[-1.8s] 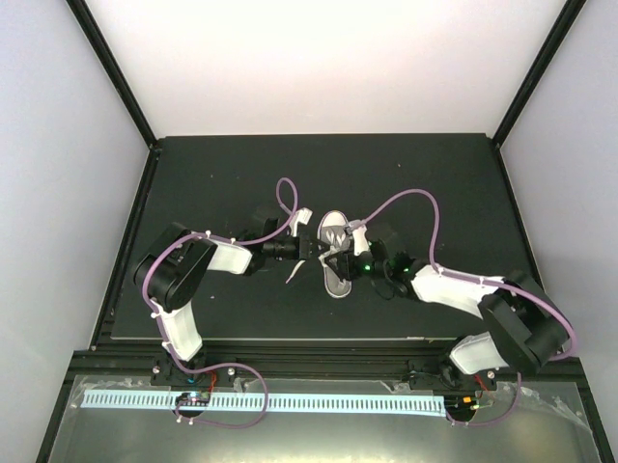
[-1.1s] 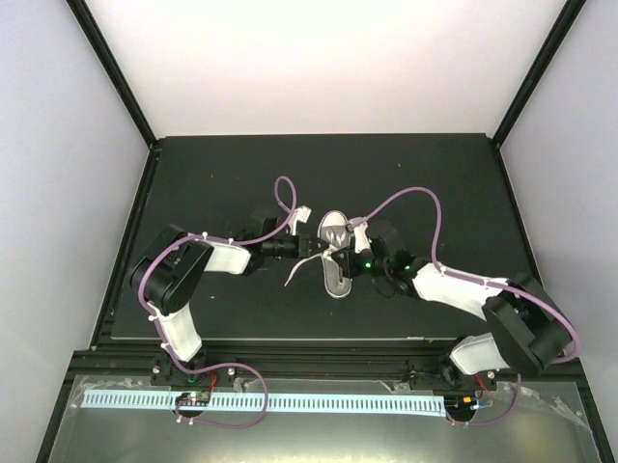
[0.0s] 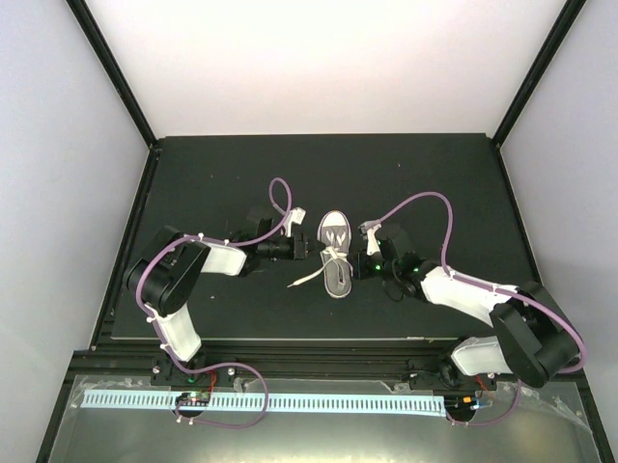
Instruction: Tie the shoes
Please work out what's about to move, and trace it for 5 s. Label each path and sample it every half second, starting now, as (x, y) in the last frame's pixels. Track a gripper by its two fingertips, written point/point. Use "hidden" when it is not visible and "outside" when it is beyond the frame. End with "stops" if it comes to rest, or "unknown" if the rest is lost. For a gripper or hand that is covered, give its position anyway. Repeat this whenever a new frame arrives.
robot's left gripper: (319, 246)/(324, 246) (322, 247)/(327, 247) (325, 251)/(325, 251) (313, 253)/(313, 253) (304, 253)/(304, 253) (316, 236)/(327, 247) (326, 242)/(337, 255) (331, 248)/(341, 259) (334, 244)/(343, 253) (335, 245)/(342, 251) (340, 249)/(341, 249)
robot's right gripper: (349, 258)/(349, 258) (349, 258)/(349, 258) (349, 256)/(349, 256) (360, 248)/(360, 248) (361, 249)/(361, 249) (345, 229)/(345, 229) (331, 228)/(344, 226) (358, 230)/(370, 233) (348, 235)/(355, 236) (343, 230)/(346, 232) (346, 234)/(350, 236)

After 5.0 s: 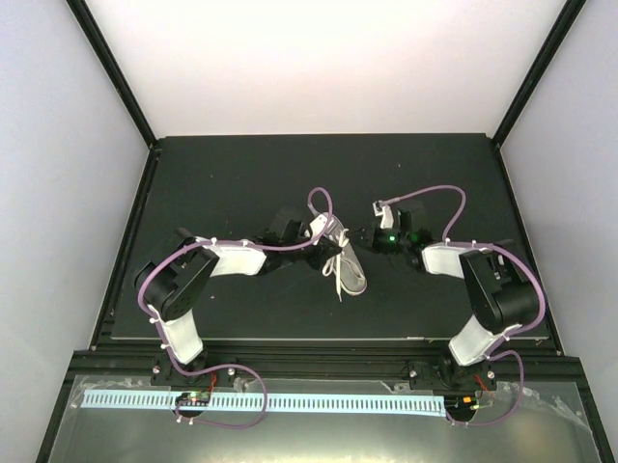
robot's left gripper: (340, 249)/(341, 250) (337, 257)/(337, 257) (336, 261)/(336, 261) (334, 264)/(335, 264) (335, 264)/(335, 265) (335, 265)/(335, 265) (335, 265)/(335, 265) (334, 264)/(335, 267) (321, 259)/(330, 270) (317, 259)/(326, 266) (317, 262)/(325, 267)
robot's right gripper: (347, 234)/(351, 236) (354, 248)/(360, 250) (350, 272)/(358, 275) (346, 251)/(354, 255) (340, 248)/(347, 252) (338, 248)/(345, 250) (340, 250)/(343, 251) (341, 250)/(341, 250) (357, 242)/(357, 242) (358, 245)/(370, 249) (338, 235)/(352, 233)

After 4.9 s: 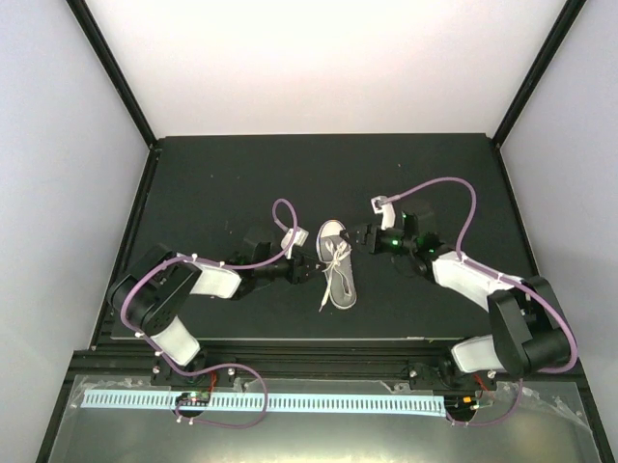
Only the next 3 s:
robot's left gripper: (317, 261)/(325, 266) (319, 266)/(323, 268) (320, 266)/(321, 266) (310, 263)/(310, 263) (305, 262)/(305, 262) (290, 232)/(310, 241) (195, 204)/(222, 198)
robot's right gripper: (341, 234)/(356, 233) (331, 242)/(342, 241) (339, 240)/(339, 240) (353, 240)/(353, 240) (355, 243)/(355, 243) (348, 228)/(368, 228) (412, 197)/(440, 205)

